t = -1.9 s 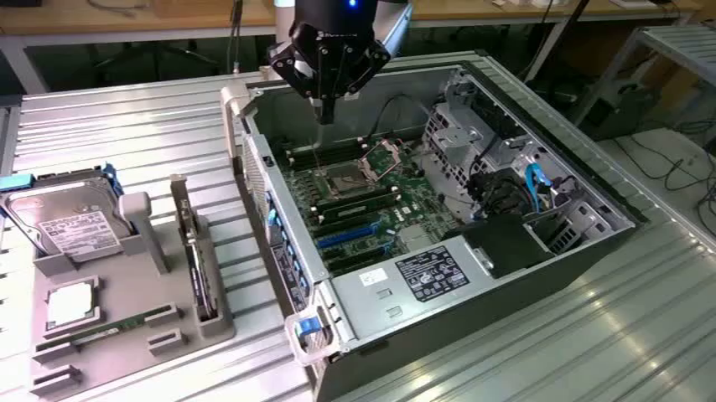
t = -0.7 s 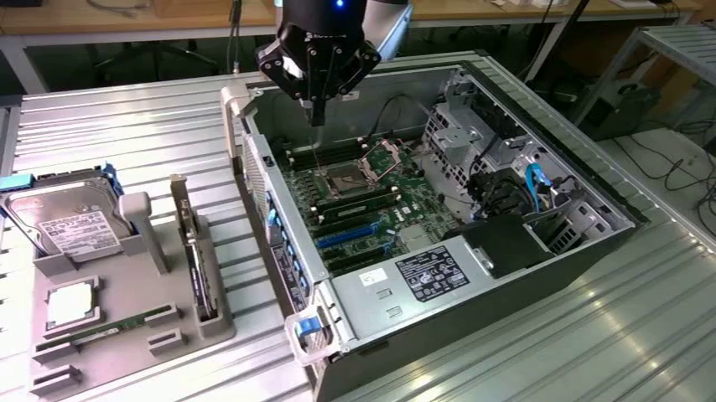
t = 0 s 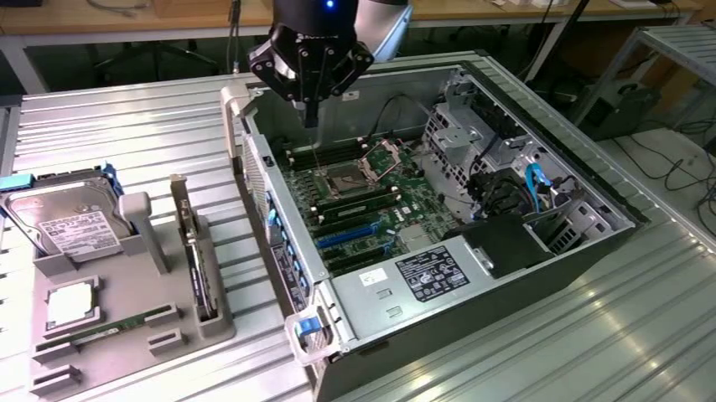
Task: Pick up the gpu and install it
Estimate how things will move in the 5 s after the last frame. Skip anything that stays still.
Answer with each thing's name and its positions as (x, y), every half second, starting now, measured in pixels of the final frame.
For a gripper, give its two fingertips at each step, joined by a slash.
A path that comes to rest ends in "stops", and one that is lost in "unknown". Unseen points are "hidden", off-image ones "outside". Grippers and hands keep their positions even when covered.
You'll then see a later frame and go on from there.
gripper: (309, 123)/(308, 123) (304, 124)/(303, 124) (299, 125)/(299, 125) (295, 126)/(294, 126) (264, 140)/(264, 140) (231, 156)/(230, 156) (223, 158)/(222, 158) (216, 160)/(215, 160) (209, 161)/(209, 162) (202, 163)/(201, 163) (193, 165)/(192, 165)

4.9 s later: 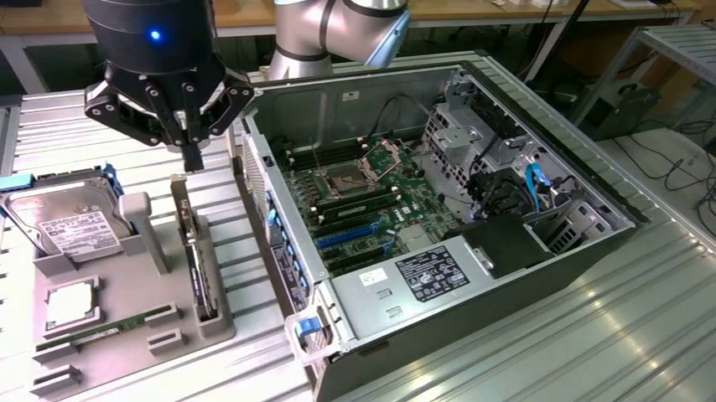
gripper: (195, 165)/(194, 165) (185, 168)/(185, 168) (177, 171)/(176, 171) (168, 174)/(167, 174) (158, 177)/(158, 177) (152, 178)/(151, 179) (152, 178)/(151, 179) (152, 178)/(151, 179) (155, 178)/(148, 179) (166, 175)/(137, 182) (177, 175)/(126, 186)

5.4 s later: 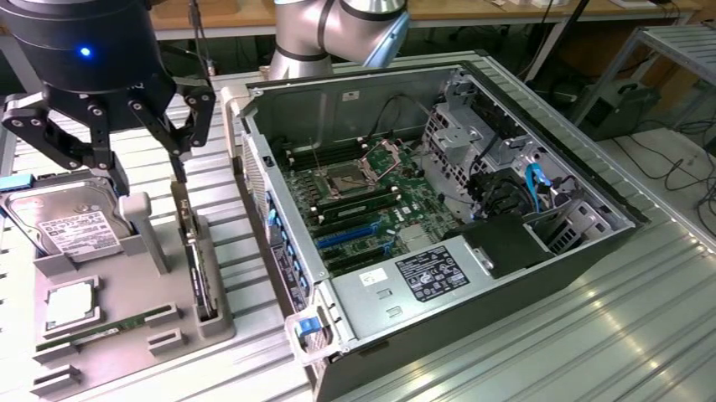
gripper: (179, 178)/(128, 189) (180, 181)/(130, 192) (182, 187)/(133, 198) (183, 191)/(134, 202) (184, 194)/(136, 205) (185, 197)/(137, 207) (186, 199)/(138, 210) (186, 201)/(139, 212) (187, 203)/(140, 214) stops

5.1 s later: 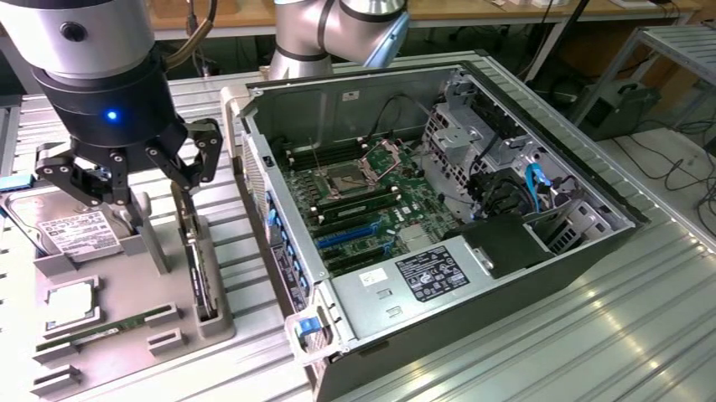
gripper: (188, 209)/(142, 220) (189, 212)/(144, 223) (190, 214)/(144, 225) (190, 216)/(145, 227) (191, 218)/(146, 229) (192, 220)/(147, 231) (193, 224)/(148, 236) (195, 231)/(150, 243) (196, 237)/(152, 249) (199, 242)/(156, 253) (201, 246)/(159, 258)

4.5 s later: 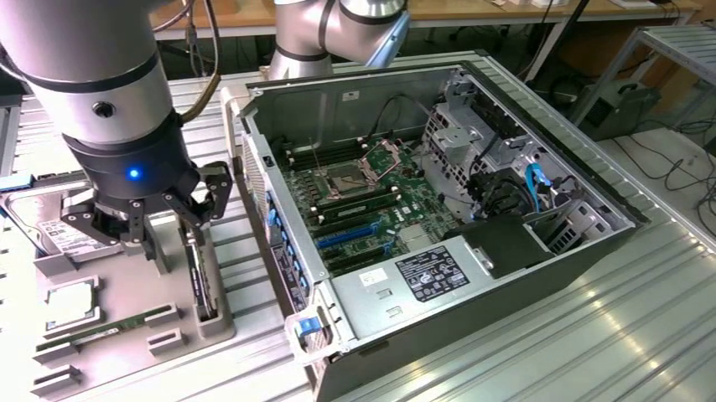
gripper: (199, 242)/(156, 253) (201, 246)/(159, 258) (202, 249)/(160, 260) (202, 250)/(161, 261) (202, 251)/(161, 262) (203, 252)/(162, 264) (203, 254)/(162, 265) (205, 255)/(165, 267) (208, 258)/(168, 270) (212, 265)/(173, 276) (214, 268)/(176, 279)

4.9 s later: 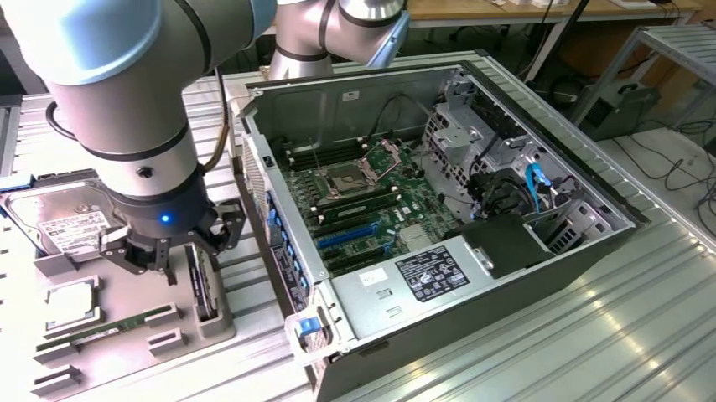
gripper: (214, 268)/(176, 279) (213, 264)/(176, 275) (214, 266)/(177, 276) (216, 268)/(180, 279) (216, 269)/(181, 279) (213, 270)/(184, 279) (214, 270)/(185, 279) (214, 270)/(185, 279) (214, 270)/(185, 279) (209, 272)/(191, 277) (207, 273)/(193, 277)

